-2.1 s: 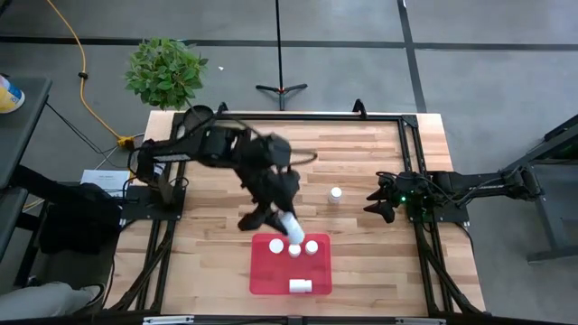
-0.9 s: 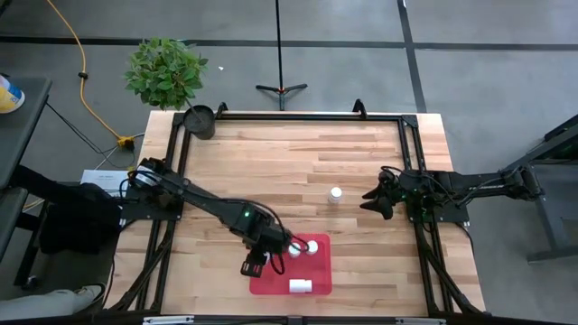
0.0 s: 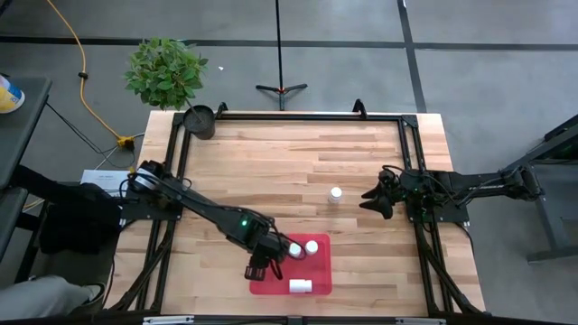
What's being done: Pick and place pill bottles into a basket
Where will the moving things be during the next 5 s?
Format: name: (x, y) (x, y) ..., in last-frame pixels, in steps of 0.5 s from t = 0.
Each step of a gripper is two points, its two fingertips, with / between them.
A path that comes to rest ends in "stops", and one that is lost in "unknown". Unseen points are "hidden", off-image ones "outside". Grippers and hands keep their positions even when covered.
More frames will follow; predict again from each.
robot's left gripper: (270, 247)/(267, 261) (269, 252)/(266, 265) (265, 253)/(263, 267) (268, 253)/(265, 270) (270, 253)/(267, 270) (287, 241)/(283, 259) (310, 203)/(308, 223) (329, 160)/(330, 178) (340, 163)/(340, 176) (336, 180)/(336, 183) (336, 175)/(335, 190)

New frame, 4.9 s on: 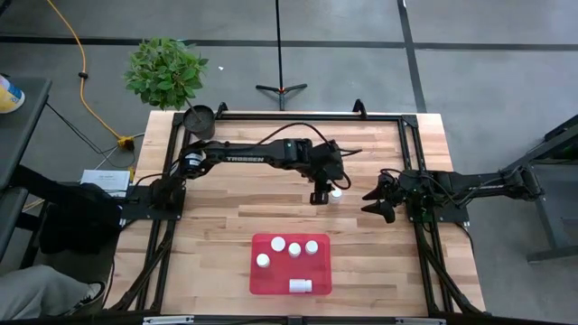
white pill bottle: (335, 195) (335, 195) (335, 195) (335, 195) (335, 195) (340, 184) (345, 173) (350, 162) (351, 160) (339, 154) (310, 161)
robot's left gripper: (335, 178)/(334, 189) (335, 180)/(334, 201) (338, 184)/(337, 203) (340, 186)/(340, 205) (338, 188)/(338, 206) (339, 190)/(339, 204) (341, 189)/(342, 200) (353, 158)/(354, 170) (358, 157)/(358, 168) (347, 146)/(345, 160) (317, 152)/(315, 168)

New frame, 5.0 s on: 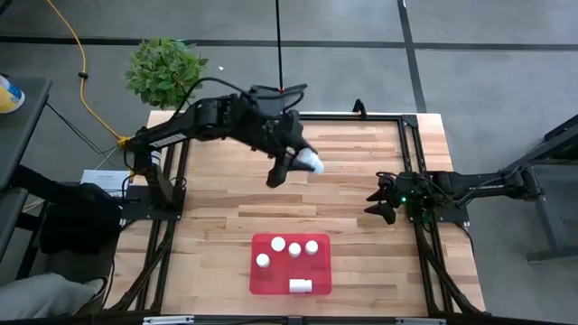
white pill bottle: (310, 161) (279, 209) (281, 230) (282, 252) hidden hidden hidden hidden hidden hidden hidden
robot's left gripper: (317, 152)/(315, 168) (286, 201)/(282, 217) (288, 247)/(285, 262) (288, 258)/(286, 272) (291, 256)/(290, 270) (289, 257)/(290, 270) (287, 258)/(289, 271) (288, 258)/(292, 279) (289, 256)/(294, 280) (303, 247)/(307, 272) (321, 224)/(326, 251)

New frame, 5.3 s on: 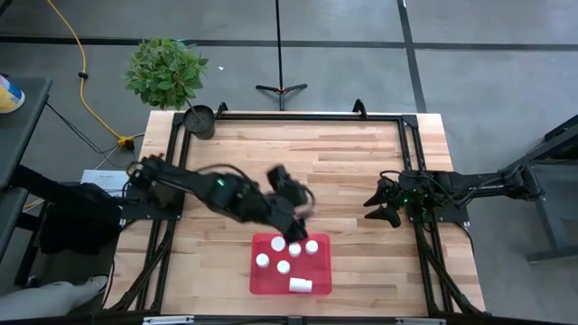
robot's left gripper: (308, 189)/(317, 216) (254, 135)/(268, 161) (232, 152)/(243, 172) (218, 154)/(227, 169) (219, 162)/(226, 175) (224, 171)/(229, 182) (227, 175)/(230, 185) (229, 170)/(231, 188) (234, 164)/(236, 182) (236, 174)/(237, 193) (236, 174)/(237, 193)
robot's right gripper: (365, 217)/(364, 206) (365, 216)/(364, 205) (364, 214)/(363, 203) (363, 212)/(363, 201) (363, 211)/(363, 202) (363, 211)/(363, 202) (362, 210)/(363, 200) (360, 203)/(363, 193) (359, 198)/(362, 188) (359, 192)/(363, 181) (360, 202)/(362, 193)

